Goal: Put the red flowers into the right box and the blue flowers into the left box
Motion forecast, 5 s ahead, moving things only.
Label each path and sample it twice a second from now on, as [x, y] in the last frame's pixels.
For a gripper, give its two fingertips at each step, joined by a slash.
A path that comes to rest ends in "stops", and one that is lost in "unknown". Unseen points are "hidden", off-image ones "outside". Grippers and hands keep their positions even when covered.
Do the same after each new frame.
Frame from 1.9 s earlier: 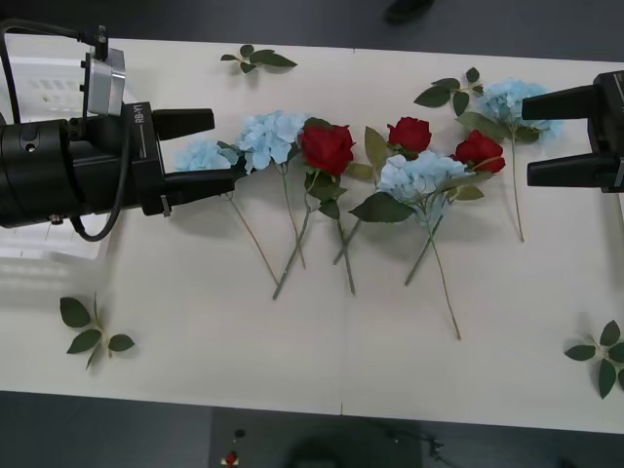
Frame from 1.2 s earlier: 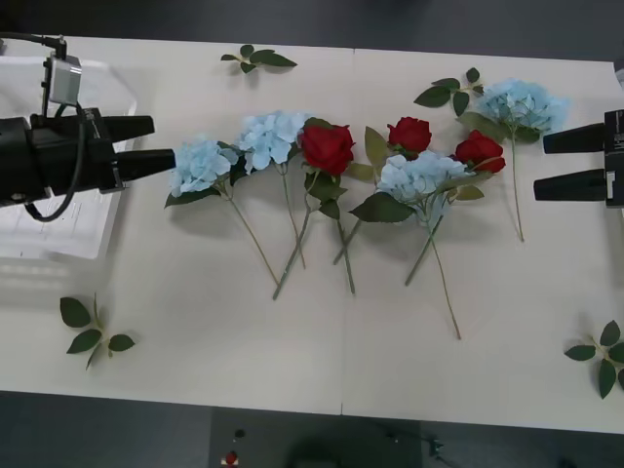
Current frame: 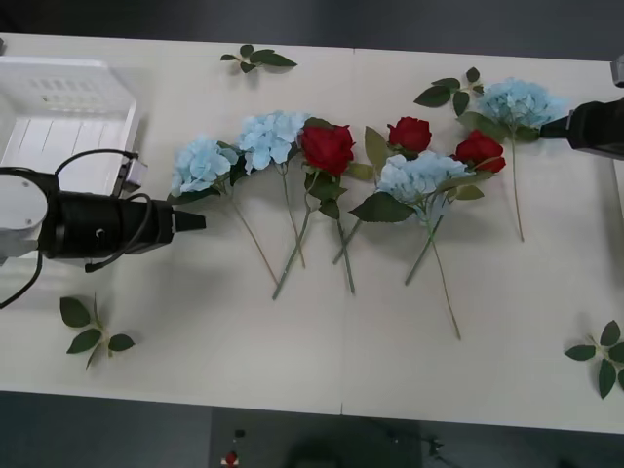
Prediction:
blue hydrangea: [214, 189] [214, 189] [214, 189] [214, 189] [214, 190] [219, 190] [228, 193] [212, 187] [156, 132] [46, 106] [6, 116]
blue hydrangea: [514, 132] [514, 132] [513, 132] [512, 132] [510, 130] [509, 130] [514, 114] [541, 44] [556, 49] [540, 56] [500, 60]
red rose: [464, 185] [464, 185] [459, 186] [454, 187] stops
robot's left gripper: [204, 223]/[173, 235] [220, 178]/[180, 194] [225, 204]/[177, 225] [251, 184]/[207, 210] [225, 182]/[181, 205] [229, 186]/[185, 208] [233, 204]/[202, 215] [218, 191]/[218, 192] [167, 147]/[167, 147] [15, 130]/[15, 130] outside
robot's right gripper: [544, 132]/[588, 143] [514, 136]/[562, 146] [508, 147]/[559, 154] [481, 156]/[528, 168] [496, 161]/[510, 164] [502, 162]/[502, 162] [508, 140]/[508, 140] [535, 76]/[535, 76] [556, 81]/[556, 81] [538, 88]/[538, 88] [522, 95]/[522, 95]

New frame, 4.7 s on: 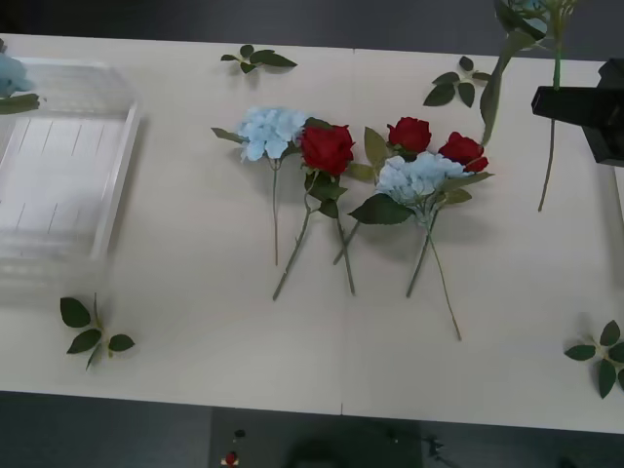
blue hydrangea: [2, 96] [9, 130] [17, 165] [19, 178] stops
blue hydrangea: [534, 58] [477, 61] [421, 63] [364, 58] [338, 51] [336, 49] [336, 47] [336, 44] [280, 35] [210, 24] [88, 24]
robot's left gripper: outside outside [96, 128]/[52, 120] [232, 163]/[203, 138] [283, 198]/[264, 154] [347, 171]/[325, 129] [407, 153]/[377, 111] [392, 145]/[385, 136] [388, 141]/[388, 141] [270, 102]/[270, 102] [138, 110]/[138, 110]
robot's right gripper: [537, 95]/[537, 95] [501, 99]/[501, 98] [422, 104]/[422, 103] [374, 64]/[374, 63] [354, 56]/[354, 56] [354, 54]/[354, 54] [354, 54]/[354, 54] [355, 49]/[355, 49] [355, 49]/[354, 50] [356, 39]/[356, 43] [448, 94]/[464, 81]

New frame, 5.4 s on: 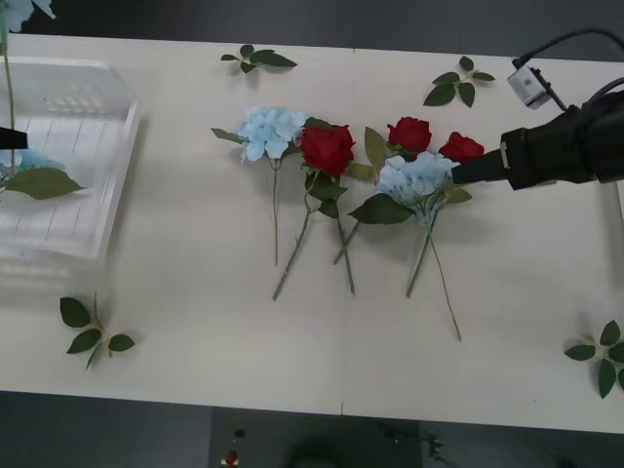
blue hydrangea: [14, 39] hidden [74, 137] stops
blue hydrangea: [416, 211] [416, 211] [416, 211] [416, 211] [416, 211] [414, 210] [421, 193] [438, 139] [436, 97] [402, 71] [343, 59]
robot's left gripper: [28, 140]/[28, 140] outside outside [162, 158]/[120, 143] [254, 181]/[208, 160] [288, 206]/[243, 183] [310, 215]/[266, 195] [310, 218]/[266, 199] [245, 210]/[199, 196] [209, 204]/[176, 202] [266, 176]/[240, 147]
robot's right gripper: [457, 171]/[484, 171] [429, 221]/[466, 210] [412, 220]/[453, 206] [400, 237]/[441, 226] [405, 235]/[428, 230] [417, 229]/[417, 229] [427, 221]/[427, 221] [437, 165]/[438, 165] [436, 127]/[436, 127] [401, 106]/[401, 106] [345, 75]/[345, 75]

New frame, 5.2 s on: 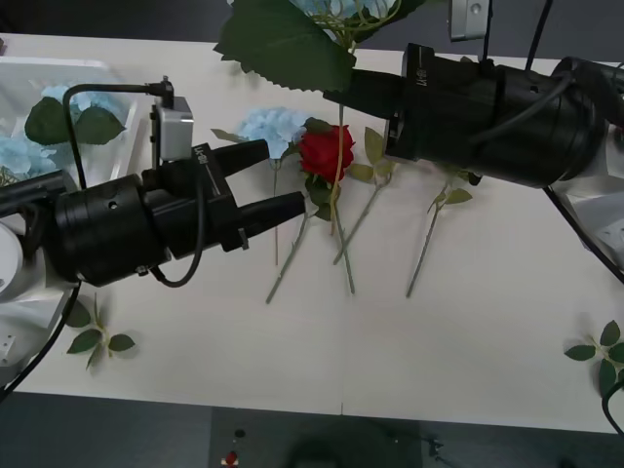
blue hydrangea: [317, 57] [314, 55] [311, 53] [252, 49] hidden hidden hidden hidden [14, 109] stops
robot's left gripper: [300, 198]/[269, 150] [350, 217]/[321, 161] [362, 176]/[354, 162] [329, 172]/[329, 172] [175, 151]/[175, 150] outside outside outside [90, 165]/[61, 149] [205, 164]/[164, 158] [269, 191]/[221, 182]
robot's right gripper: [324, 76]/[324, 76] [316, 78]/[316, 78] [316, 78]/[316, 78] [312, 87]/[319, 74] [305, 101]/[325, 64] [364, 138]/[392, 130] [428, 160]/[470, 175] [435, 169]/[479, 193] [414, 169]/[454, 196] [421, 170]/[465, 191] [427, 179]/[460, 193]

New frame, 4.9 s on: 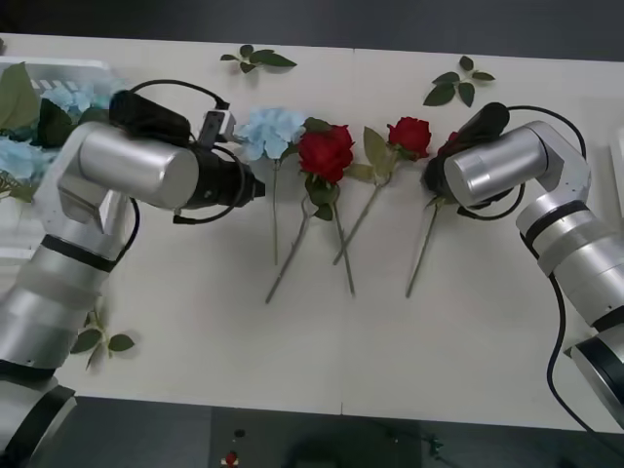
blue hydrangea: [271, 155] [271, 155] [271, 155] [271, 155] [259, 166] [238, 185] [218, 203] [214, 207] [214, 207] [224, 178] [106, 57]
red rose: [449, 187] [444, 188] [472, 169] [568, 118] hidden hidden hidden hidden hidden hidden hidden
robot's left gripper: [261, 188]/[214, 181] [290, 195]/[241, 184] [296, 214]/[249, 205] [288, 220]/[267, 215] [254, 219]/[253, 219] [190, 267]/[188, 267] [219, 267]/[175, 255] [242, 233]/[196, 221] [236, 236]/[205, 228] [236, 218]/[235, 218] [130, 81]/[130, 81]
robot's right gripper: [426, 179]/[466, 196] [439, 186]/[441, 187] [450, 172]/[451, 172] [572, 136]/[572, 136] outside outside outside outside [460, 141]/[508, 159] [390, 157]/[439, 170] [377, 163]/[422, 180]

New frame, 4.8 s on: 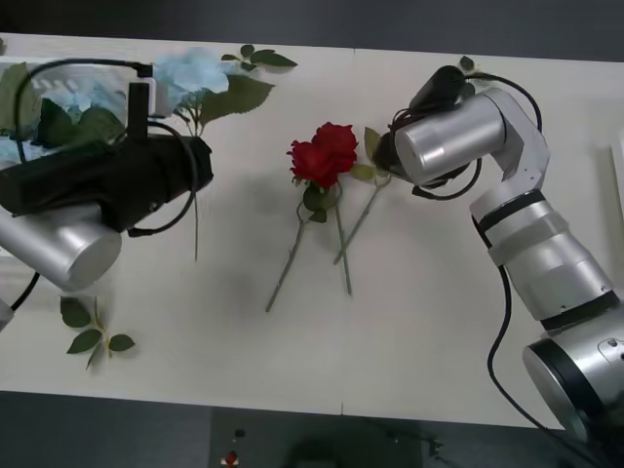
blue hydrangea: [200, 112] [44, 20] hidden [21, 125] stops
red rose: [388, 169] [388, 169] [388, 169] [392, 170] [428, 153] [533, 102] hidden hidden hidden hidden hidden
robot's left gripper: [203, 149]/[202, 149] [3, 29]/[3, 29] outside outside [125, 70]/[71, 51] [248, 172]/[208, 158] [290, 216]/[252, 198] [298, 204]/[262, 176] [301, 229]/[267, 200] [311, 237]/[279, 208] [298, 238]/[278, 220]
robot's right gripper: [377, 157]/[424, 174] [370, 151]/[413, 169] [381, 158]/[423, 174] [396, 167]/[400, 169] [418, 145]/[418, 145] [575, 90]/[576, 90] outside outside outside [601, 133]/outside [456, 125]/[496, 138]

